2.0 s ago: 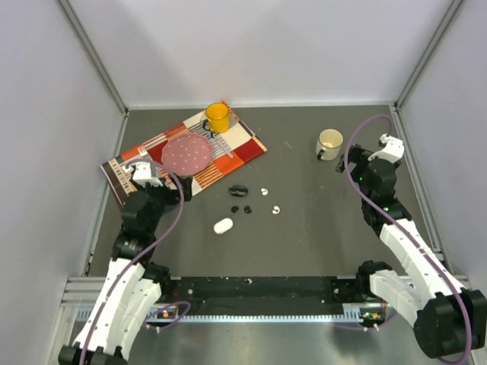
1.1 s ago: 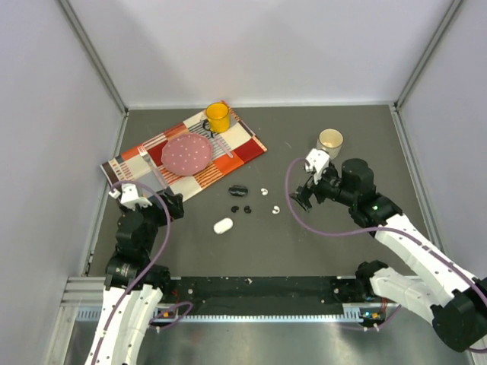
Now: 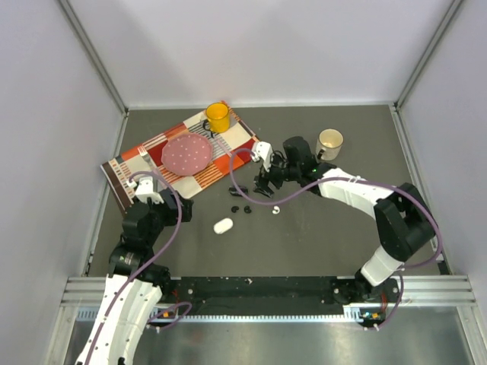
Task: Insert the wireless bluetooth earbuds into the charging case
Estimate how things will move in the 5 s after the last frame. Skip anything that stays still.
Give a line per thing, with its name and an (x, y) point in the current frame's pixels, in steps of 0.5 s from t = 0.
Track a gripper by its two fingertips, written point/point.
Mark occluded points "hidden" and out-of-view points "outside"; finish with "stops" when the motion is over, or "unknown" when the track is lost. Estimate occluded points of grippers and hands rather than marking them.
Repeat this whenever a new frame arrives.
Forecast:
black charging case: (238, 191) (238, 191) (238, 191) (240, 192) (240, 192) (242, 191) (247, 189) (258, 185) stops
robot's left gripper: (167, 203)/(191, 200) (166, 203)/(190, 200) (166, 203)/(190, 200) (166, 203)/(190, 200) (166, 203)/(190, 200) (165, 201)/(189, 198) (200, 197)/(216, 196) (232, 196)/(245, 201) (244, 185)/(256, 189) (248, 186)/(257, 190) (251, 190)/(257, 192)
robot's right gripper: (253, 190)/(260, 171) (248, 187)/(252, 173) (236, 198)/(239, 184) (235, 196)/(239, 184) (237, 196)/(239, 189) (239, 193)/(243, 185) (248, 195)/(251, 184) (257, 192)/(262, 181) (257, 196)/(261, 185) stops

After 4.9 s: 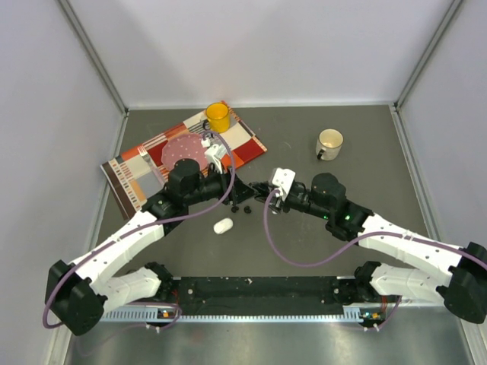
black charging case: (257, 189) (255, 188) (246, 184) (235, 180) (235, 177) stops
robot's left gripper: (250, 189)/(257, 191) (253, 190)/(255, 191) (238, 184)/(241, 185) (228, 181)/(232, 184) (228, 177)/(232, 181) (228, 177)/(232, 180) (229, 176)/(233, 180) (231, 177)/(238, 184) (231, 174)/(238, 182) stops
robot's right gripper: (256, 196)/(260, 185) (254, 201)/(264, 178) (261, 178)/(282, 161) (250, 171)/(254, 188) (242, 165)/(238, 184) (236, 169)/(234, 179) stops

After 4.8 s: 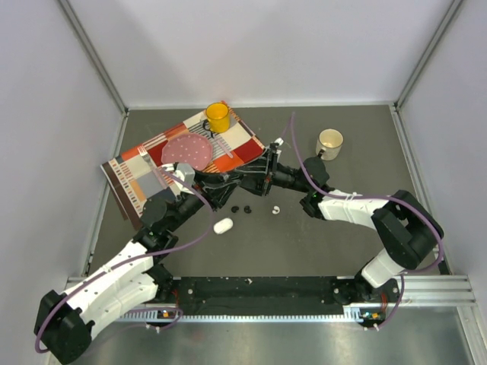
black charging case: (232, 176) (233, 177) (229, 184) (229, 189) (233, 191) (235, 193) (235, 196) (232, 197) (227, 198) (221, 199) (219, 200)
robot's left gripper: (233, 173)/(239, 179) (234, 175)/(239, 179) (229, 184)/(233, 189) (233, 187)/(237, 193) (235, 189)/(238, 195) (237, 189)/(240, 196) (238, 196)/(241, 203) (235, 197)/(238, 204) (231, 198)/(234, 204) (225, 198)/(229, 205) (221, 200)/(225, 207)
robot's right gripper: (234, 172)/(232, 180) (234, 170)/(231, 183) (242, 165)/(251, 169) (245, 193)/(258, 184) (243, 194)/(255, 184) (242, 194)/(254, 184) (237, 187)/(249, 181) (243, 175)/(257, 168) (278, 163)/(291, 166) (250, 204)/(258, 205) (241, 208)/(247, 208)

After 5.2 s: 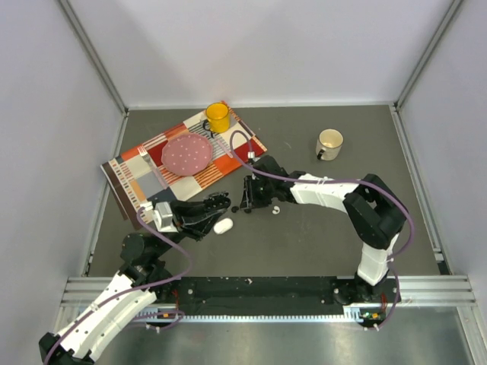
black earbud: (247, 209) (247, 209) (247, 208) (250, 207) (251, 207) (252, 207) (252, 207) (252, 207) (258, 193) (268, 170) (277, 184)
robot's right gripper: (241, 208)/(246, 208) (243, 211)/(248, 210) (244, 209)/(249, 208) (247, 207)/(251, 206) (250, 207)/(253, 206) (250, 206)/(254, 205) (251, 206)/(253, 206) (251, 206)/(253, 206) (251, 204)/(251, 203) (268, 172)/(268, 172) (282, 178)/(282, 178)

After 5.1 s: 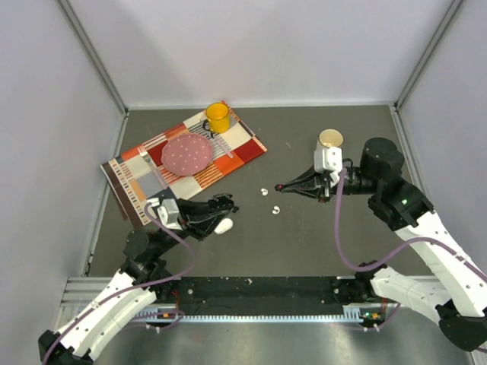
black charging case: (221, 202) (229, 207) (235, 210) (236, 211) (236, 211) (237, 211) (236, 210) (234, 208) (230, 204) (225, 200) (215, 191)
black earbud: (279, 188) (268, 200) (253, 205) (247, 208) hidden hidden hidden hidden hidden hidden hidden
robot's left gripper: (225, 202)/(229, 209) (233, 209)/(236, 217) (238, 210)/(240, 218) (240, 211)/(242, 219) (241, 211)/(242, 219) (241, 212)/(243, 220) (240, 210)/(241, 218) (239, 207)/(241, 215) (236, 203)/(238, 211) (230, 200)/(233, 208) (218, 190)/(222, 197)
robot's right gripper: (281, 186)/(281, 186) (270, 198)/(269, 198) (255, 204)/(255, 204) (248, 209)/(248, 209) (245, 213)/(245, 213) (245, 214)/(245, 213) (243, 211)/(243, 211) (242, 210)/(241, 208) (243, 217)/(240, 201) (252, 212)/(253, 186) (263, 180)/(279, 154)

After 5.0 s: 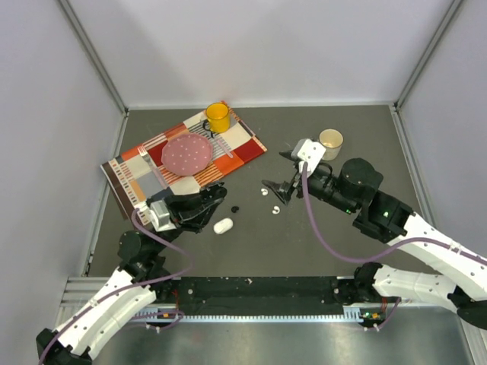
black charging case: (215, 191) (207, 187) (200, 185) (194, 190) stops
black earbud: (235, 209) (235, 209) (235, 209) (235, 209) (235, 209) (235, 209) (235, 209) (234, 210) (238, 213) (249, 222) (253, 223)
robot's left gripper: (218, 190)/(222, 196) (207, 183)/(213, 188) (203, 183)/(208, 188) (197, 188)/(203, 193) stops
robot's right gripper: (263, 179)/(279, 154) (264, 167)/(283, 149) (266, 161)/(285, 150) (249, 185)/(262, 182) (238, 200)/(245, 199) (234, 205)/(241, 204) (234, 207)/(238, 206) (233, 209)/(235, 208) (239, 211)/(240, 211) (251, 223)/(254, 223) (254, 224)/(260, 224)

